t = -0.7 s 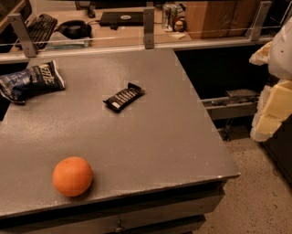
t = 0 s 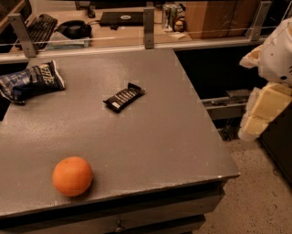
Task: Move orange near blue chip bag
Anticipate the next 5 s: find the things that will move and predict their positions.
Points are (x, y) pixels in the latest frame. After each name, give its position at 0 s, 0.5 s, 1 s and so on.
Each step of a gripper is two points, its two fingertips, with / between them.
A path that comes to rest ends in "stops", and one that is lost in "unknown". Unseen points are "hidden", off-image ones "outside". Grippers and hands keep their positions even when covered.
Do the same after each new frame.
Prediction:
orange: (73, 176) (73, 176) (73, 176) (73, 176) (73, 176) (73, 176) (69, 179) (66, 181) (67, 182) (69, 173) (79, 148)
robot gripper: (244, 138)/(241, 63) (187, 143)/(192, 75) (141, 152)/(149, 88) (129, 157)/(138, 93) (120, 158)/(130, 96) (98, 174)/(107, 107) (79, 192)/(85, 120) (63, 209)/(66, 134) (49, 220)/(52, 148) (46, 202)/(50, 153) (56, 172)/(59, 131)

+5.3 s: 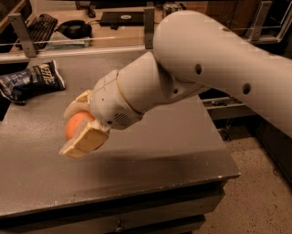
orange: (85, 132) (82, 116) (79, 99) (79, 88) (85, 84) (81, 83) (75, 81) (71, 80) stops
robot gripper: (62, 152)/(65, 116) (61, 134)/(62, 101) (59, 117)/(60, 87) (61, 102)/(62, 76) (70, 95)/(73, 74) (65, 92)/(69, 72) (59, 89)/(63, 69) (55, 87)/(60, 68) (53, 86)/(59, 66) (55, 97)/(68, 58) (60, 100)/(74, 53)

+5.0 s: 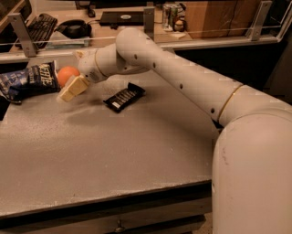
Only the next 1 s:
robot gripper: (60, 100)/(74, 53) (77, 101)/(86, 45) (107, 103)/(109, 37)

